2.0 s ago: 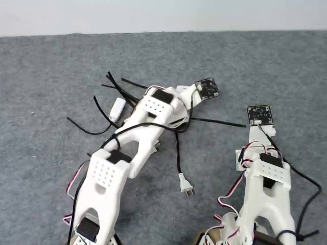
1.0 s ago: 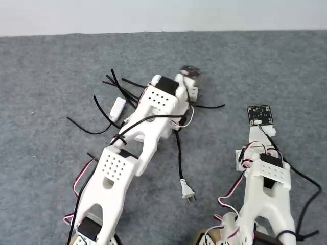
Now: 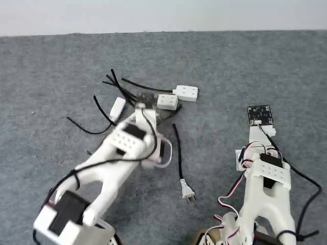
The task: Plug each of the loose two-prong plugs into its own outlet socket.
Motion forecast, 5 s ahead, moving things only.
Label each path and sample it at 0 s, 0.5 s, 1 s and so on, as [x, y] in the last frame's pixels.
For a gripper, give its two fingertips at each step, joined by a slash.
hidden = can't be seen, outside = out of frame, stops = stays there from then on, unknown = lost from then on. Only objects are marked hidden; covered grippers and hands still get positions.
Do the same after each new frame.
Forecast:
white outlet socket with black cord: [137, 151] [138, 156] [138, 161] [139, 166] [133, 170] [126, 174] [125, 175] [125, 175] [125, 175] [132, 180] [145, 179]
left gripper: [130, 148]/[144, 156] [130, 152]/[145, 160] [131, 157]/[146, 165] [131, 161]/[147, 169] [126, 164]/[138, 175] [122, 167]/[130, 181] [121, 168]/[127, 183] [121, 168]/[126, 184] [121, 168]/[126, 184] [127, 173]/[135, 188] [139, 174]/[150, 186]

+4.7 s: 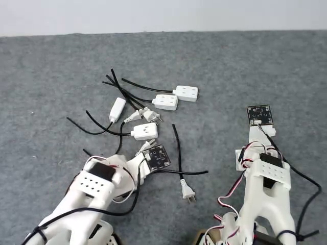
white outlet socket with black cord: [134, 182] [151, 178] [161, 177] stops
left gripper: [129, 175]/[138, 189] [143, 174]/[156, 185] [152, 175]/[168, 183] [125, 169]/[143, 172] [100, 161]/[117, 162] [86, 158]/[100, 158] [80, 159]/[94, 158] [80, 159]/[94, 158] [80, 159]/[95, 158] [80, 159]/[95, 158] [87, 161]/[101, 162]
right gripper: [247, 169]/[257, 169] [247, 169]/[257, 169] [247, 169]/[257, 169] [247, 169]/[257, 169] [239, 166]/[249, 166] [217, 167]/[229, 164] [185, 185]/[199, 177] [182, 189]/[194, 182] [189, 186]/[198, 181] [219, 174]/[229, 173] [240, 177]/[251, 178]

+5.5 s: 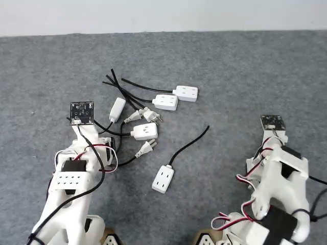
white two-prong plug with black cord: [255, 182] [256, 183] [256, 183] [255, 183] [255, 183] [255, 183] [255, 183] [255, 183] [254, 180] [254, 177] [253, 174]
right gripper: [251, 178]/[261, 179] [252, 178]/[262, 179] [252, 178]/[262, 179] [251, 178]/[261, 179] [251, 178]/[261, 180] [251, 178]/[261, 180] [251, 178]/[261, 180] [250, 178]/[261, 180] [250, 176]/[260, 177] [250, 172]/[260, 173] [249, 169]/[260, 170]

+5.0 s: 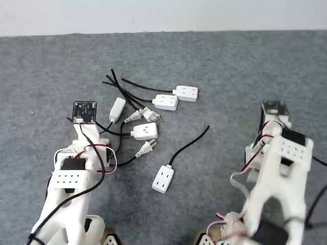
white outlet socket with black cord: [163, 179] [163, 179] [163, 179] [163, 179] [163, 179] [163, 179] [163, 179] [163, 178] [161, 177] [162, 172] [170, 166]
left gripper: [87, 160]/[101, 161] [95, 155]/[108, 160] [103, 150]/[114, 160] [108, 153]/[117, 165] [115, 161]/[124, 173] [127, 168]/[139, 179] [139, 175]/[154, 186] [147, 174]/[169, 185] [152, 173]/[173, 180] [154, 169]/[169, 175] [162, 163]/[178, 166]
right gripper: [249, 169]/[260, 170] [215, 166]/[224, 164] [180, 163]/[189, 157] [164, 161]/[173, 155] [173, 159]/[182, 153] [199, 152]/[209, 149] [226, 146]/[237, 145] [226, 146]/[237, 145] [226, 146]/[237, 145] [227, 146]/[237, 146] [229, 146]/[239, 146]

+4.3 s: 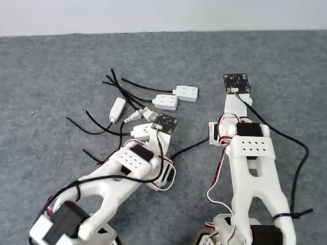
white outlet socket with black cord: [158, 175] [167, 168] [175, 162] [178, 159] [182, 156] [178, 154] [176, 155] [175, 156] [176, 157] stops
left gripper: [151, 171]/[166, 179] [159, 165]/[174, 170] [167, 160]/[183, 161] [170, 157]/[186, 157] [174, 154]/[192, 154] [164, 154]/[192, 156] [135, 151]/[160, 152] [107, 148]/[128, 147] [103, 145]/[124, 146] [99, 142]/[120, 144] [97, 141]/[118, 143]
right gripper: [226, 146]/[237, 145] [228, 146]/[239, 146] [230, 146]/[241, 146] [230, 146]/[241, 146] [230, 146]/[241, 146] [227, 147]/[237, 147] [210, 151]/[220, 149] [193, 155]/[203, 152] [189, 156]/[199, 152] [185, 158]/[195, 153] [182, 159]/[192, 154]

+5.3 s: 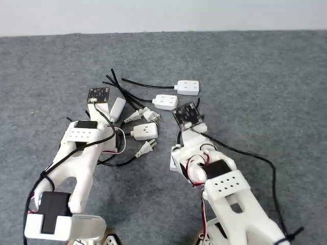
left gripper: [97, 141]/[118, 143] [97, 141]/[118, 143] [97, 141]/[118, 143] [97, 141]/[118, 143] [97, 141]/[118, 143] [97, 141]/[118, 143] [97, 141]/[118, 143] [97, 141]/[118, 143] [97, 141]/[118, 143] [101, 141]/[121, 145] [110, 140]/[129, 148]
right gripper: [180, 160]/[190, 155] [179, 160]/[189, 156] [178, 160]/[188, 155] [176, 165]/[186, 159] [174, 167]/[184, 162] [192, 164]/[201, 161] [224, 159]/[234, 159] [250, 156]/[260, 157] outside outside outside

